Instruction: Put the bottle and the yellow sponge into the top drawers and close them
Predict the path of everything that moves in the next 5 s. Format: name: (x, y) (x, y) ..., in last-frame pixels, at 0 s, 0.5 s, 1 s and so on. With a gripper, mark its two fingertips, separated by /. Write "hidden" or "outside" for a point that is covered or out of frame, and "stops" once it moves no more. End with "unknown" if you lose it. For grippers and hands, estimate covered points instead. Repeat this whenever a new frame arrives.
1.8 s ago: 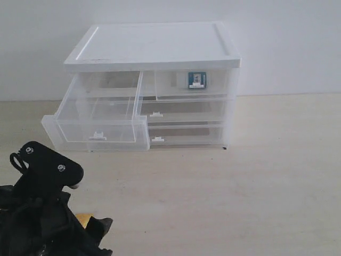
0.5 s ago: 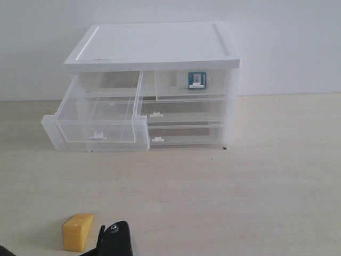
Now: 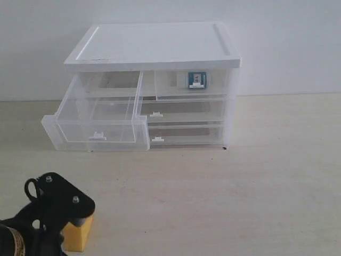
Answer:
yellow sponge: (78, 233) (78, 233) (78, 233) (78, 233) (80, 234) (83, 235) (91, 238) (110, 173) (106, 107) (99, 100) (102, 108)
robot's left gripper: outside (49, 209)/(88, 222) (59, 216)/(96, 228) (69, 217)/(105, 229) (72, 220)/(102, 231) (78, 221)/(97, 229) (71, 225)/(89, 237) (108, 149)/(125, 163) (97, 80)/(117, 92) (87, 84)/(106, 92) (103, 88)/(121, 93)

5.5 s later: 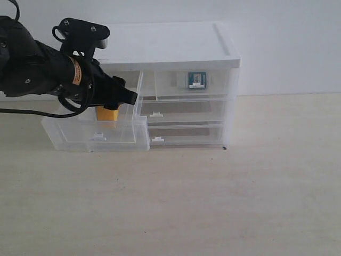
yellow sponge: (107, 114) (107, 114) (107, 114) (108, 104) (113, 88) (117, 80) stops
small clear plastic drawer: (100, 113) (100, 113) (100, 113) (101, 105) (108, 92) (114, 85) stops
robot's left gripper: (100, 89)/(128, 98) (69, 99)/(73, 101) (86, 142)/(88, 144) (98, 122)/(100, 123) (112, 102)/(114, 103) (110, 81)/(111, 82) (94, 82)/(96, 83) (28, 84)/(30, 85) outside outside outside

